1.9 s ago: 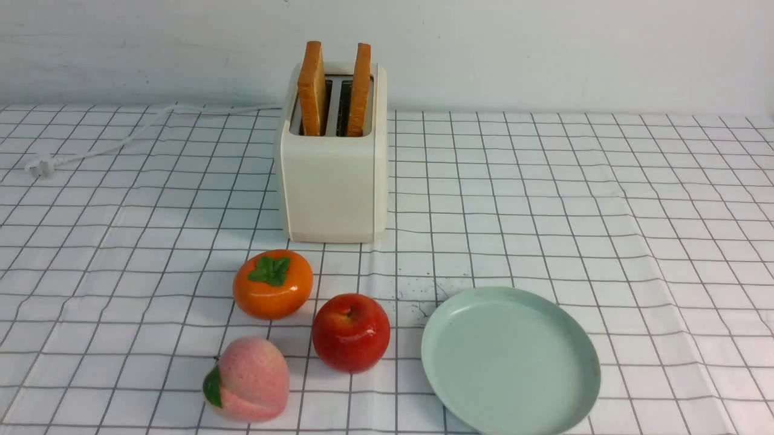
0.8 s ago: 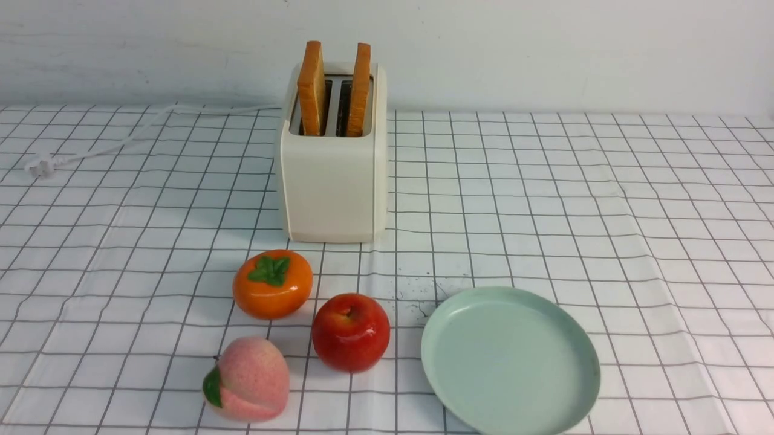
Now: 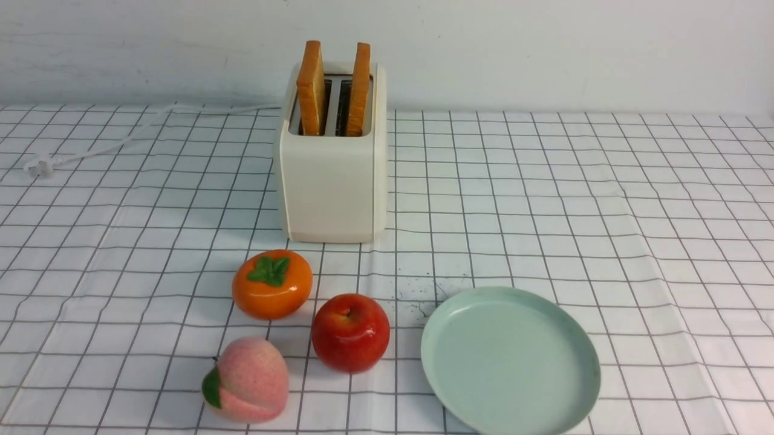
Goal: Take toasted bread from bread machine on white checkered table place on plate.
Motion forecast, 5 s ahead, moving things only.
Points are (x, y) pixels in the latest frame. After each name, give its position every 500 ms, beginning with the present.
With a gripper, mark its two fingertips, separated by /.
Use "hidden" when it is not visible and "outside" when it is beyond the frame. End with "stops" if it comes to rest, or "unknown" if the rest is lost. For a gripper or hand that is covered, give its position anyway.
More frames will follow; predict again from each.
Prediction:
toasted bread slice: (312, 99) (312, 99) (312, 99) (312, 99) (312, 99) (312, 99) (313, 99) (314, 99) (319, 82) (323, 64) (323, 22)
robot's left gripper: outside (62, 320)/(62, 320) (201, 165)/(201, 165) (250, 170)/(250, 170) (253, 171)/(253, 171) (279, 161)/(279, 161) (285, 113)/(321, 110) (309, 62)/(348, 58) (323, 81)/(337, 80) (312, 5)/(320, 4) outside

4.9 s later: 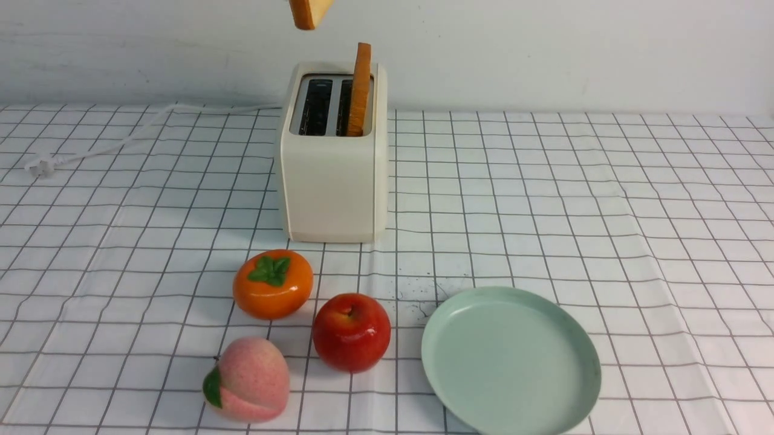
toasted bread slice: (312, 2) (369, 101) (426, 199) (471, 264) (503, 308) (529, 355) (525, 341) (513, 344) (501, 338) stops
robot's left gripper: outside outside (401, 154)/(408, 151) (477, 221)/(484, 219) (471, 243)/(478, 241) (513, 295)/(520, 294) (507, 296)/(514, 294) (478, 294)/(522, 287) (447, 172)/(494, 172) (406, 74)/(406, 74) (192, 288)/(192, 288)
robot's right gripper: outside outside outside outside (767, 380)/outside (766, 382)/outside (766, 382)/outside (767, 379)/outside (766, 379)/outside (759, 380)/(773, 375) (708, 329)/(721, 326)

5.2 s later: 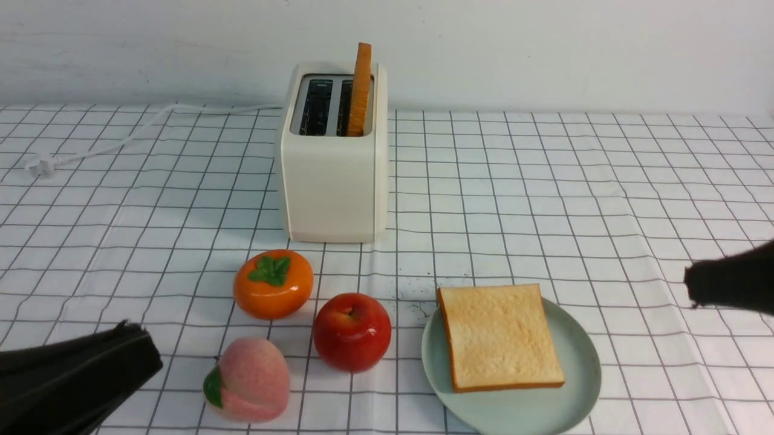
toasted bread slice: (359, 99) (359, 99) (359, 99) (359, 99) (360, 98) (365, 85) (378, 36) (473, 41) (566, 127) (518, 259) (491, 310)
robot's left gripper: (147, 341)/(147, 341) (145, 354)/(145, 354) (139, 343)/(139, 343) (93, 273)/(93, 273) (84, 262)/(84, 262) (84, 262)/(84, 262) (83, 261)/(83, 261) (128, 324)/(128, 324) (150, 365)/(150, 365) outside outside
robot's right gripper: (687, 280)/(692, 280) (495, 147)/(498, 147) (340, 71)/(380, 68) (341, 80)/(376, 80) (352, 93)/(375, 92) (365, 84)/(376, 84) outside outside (678, 172)/(693, 167) (548, 248)/(557, 250) (516, 280)/(524, 282)

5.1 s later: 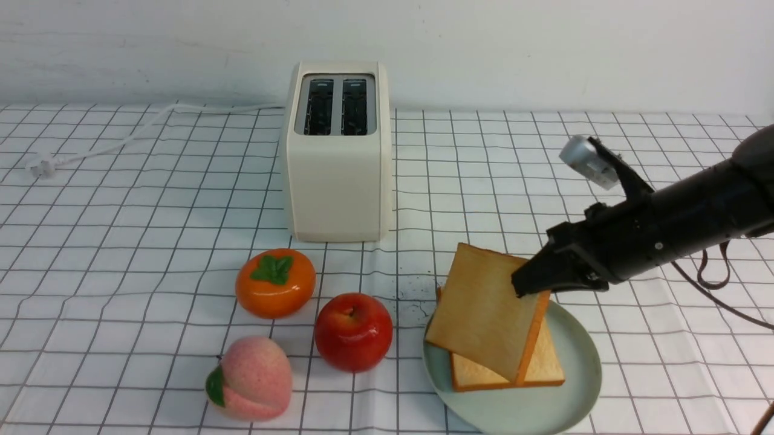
toasted bread slice: (489, 314) (495, 319) (498, 323) (501, 328) stops
robot's right gripper: (515, 283)/(522, 286) (523, 297)/(546, 298) (653, 261)/(664, 260) outside outside outside outside stops

